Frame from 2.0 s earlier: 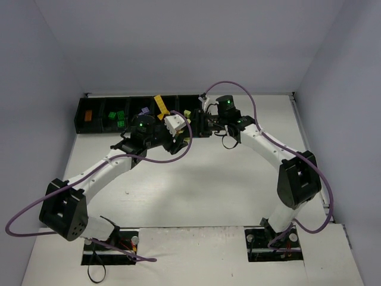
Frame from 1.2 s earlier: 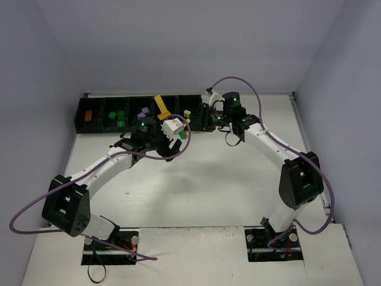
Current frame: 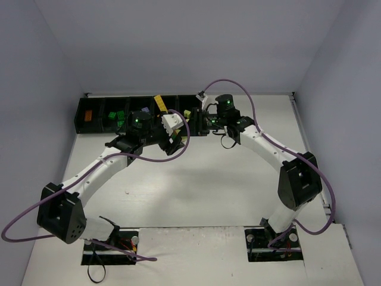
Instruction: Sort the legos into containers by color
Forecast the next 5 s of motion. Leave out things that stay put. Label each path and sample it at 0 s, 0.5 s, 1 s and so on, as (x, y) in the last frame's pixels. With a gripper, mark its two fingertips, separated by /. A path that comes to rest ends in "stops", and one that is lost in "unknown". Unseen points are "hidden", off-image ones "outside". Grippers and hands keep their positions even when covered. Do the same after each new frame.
lime green lego brick: (183, 139) (183, 140) (183, 140) (182, 139) (181, 138) (181, 137) (181, 137) (181, 139) (190, 132) (188, 109) (188, 105)
green lego brick: (174, 136) (173, 136) (173, 136) (173, 135) (172, 134) (172, 134) (172, 133) (172, 136) (168, 146) (164, 141) (161, 140)
orange lego brick: (179, 135) (178, 135) (178, 135) (178, 135) (177, 133) (177, 133) (177, 133) (177, 135) (174, 146) (171, 140) (168, 139)
robot's left gripper: (175, 129)/(184, 144) (176, 130)/(184, 143) (174, 128)/(183, 142) (174, 128)/(183, 142) (174, 130)/(182, 141) (173, 127)/(183, 140) (174, 128)/(183, 140) (173, 130)/(182, 142) (170, 141)/(178, 152) (166, 136)/(177, 144) (163, 137)/(174, 145)
robot's right gripper: (179, 135)/(182, 135) (178, 135)/(182, 135) (178, 135)/(182, 135) (178, 135)/(182, 135) (178, 133)/(181, 133) (178, 133)/(181, 133) (178, 133)/(181, 133) (179, 134)/(182, 134) (185, 130)/(189, 130) (187, 111)/(192, 110) (183, 109)/(193, 106)

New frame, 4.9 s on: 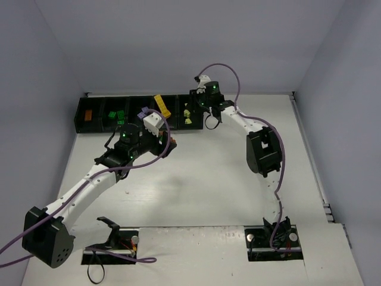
lime green lego brick: (187, 105) (191, 108) (192, 117) hidden hidden hidden hidden (192, 122) stops
green lego brick: (161, 139) (161, 142) (163, 143) (166, 141) (167, 140) (167, 139) (169, 139) (179, 133) (181, 132) (181, 133) (180, 136)
orange lego brick: (168, 138) (168, 142) (169, 142) (172, 140) (173, 139) (173, 139) (175, 138) (183, 128) stops
robot's left gripper: (163, 136)/(175, 143) (162, 138)/(173, 146) (163, 138)/(173, 148) (166, 131)/(175, 143) (167, 130)/(176, 142) (168, 129)/(176, 142) (166, 128)/(178, 143) (156, 124)/(169, 137) (166, 121)/(175, 135) (172, 120)/(177, 133) (179, 121)/(182, 133)
robot's right gripper: (186, 109)/(192, 108) (180, 108)/(193, 104) (180, 115)/(191, 112) (172, 128)/(178, 123) (169, 138)/(175, 134) (171, 138)/(175, 135) (172, 137)/(175, 135) (183, 131)/(186, 129) (185, 131)/(187, 127) (185, 132)/(186, 127) (184, 134)/(184, 129)

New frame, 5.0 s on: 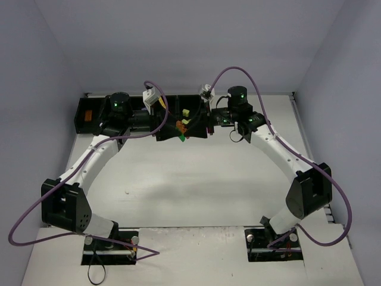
green lego brick: (180, 136) (180, 136) (180, 136) (176, 136) (146, 120) hidden (111, 123) hidden (111, 123) stops
orange lego brick: (183, 129) (183, 129) (182, 129) (186, 126) (193, 126) (195, 129) (196, 131) (188, 134) (186, 135) (184, 135) (176, 132)
robot's left gripper: (179, 121)/(182, 133) (181, 126)/(182, 133) (181, 131)/(182, 135) (180, 131)/(180, 136) (148, 120)/(152, 122) (111, 101)/(117, 99) (107, 110)/(122, 105) (136, 108)/(155, 103) (170, 127)/(186, 123) (184, 128)/(187, 128) (178, 126)/(181, 126)
robot's right gripper: (184, 134)/(184, 129) (184, 134)/(184, 129) (184, 134)/(184, 129) (186, 132)/(186, 127) (194, 129)/(196, 125) (196, 133)/(198, 129) (197, 135)/(199, 130) (189, 139)/(192, 134) (186, 138)/(189, 133) (185, 139)/(188, 134) (183, 141)/(192, 128)

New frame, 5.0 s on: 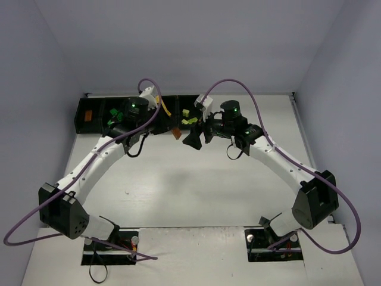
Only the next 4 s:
orange lego brick: (176, 132) (101, 114) (88, 116) (94, 120) hidden hidden hidden (96, 120) (96, 120)
robot's left gripper: (172, 124)/(175, 123) (85, 102)/(88, 101) (80, 104)/(85, 102) (76, 110)/(91, 104) (70, 110)/(91, 102) (87, 134)/(110, 129) (81, 143)/(107, 133) (81, 151)/(107, 141) (81, 159)/(106, 148)
robot's right gripper: (184, 141)/(193, 128) (189, 147)/(200, 136) (195, 151)/(207, 142) (205, 144)/(219, 137) (236, 120)/(260, 118) (250, 111)/(276, 113) (253, 107)/(279, 111) stops

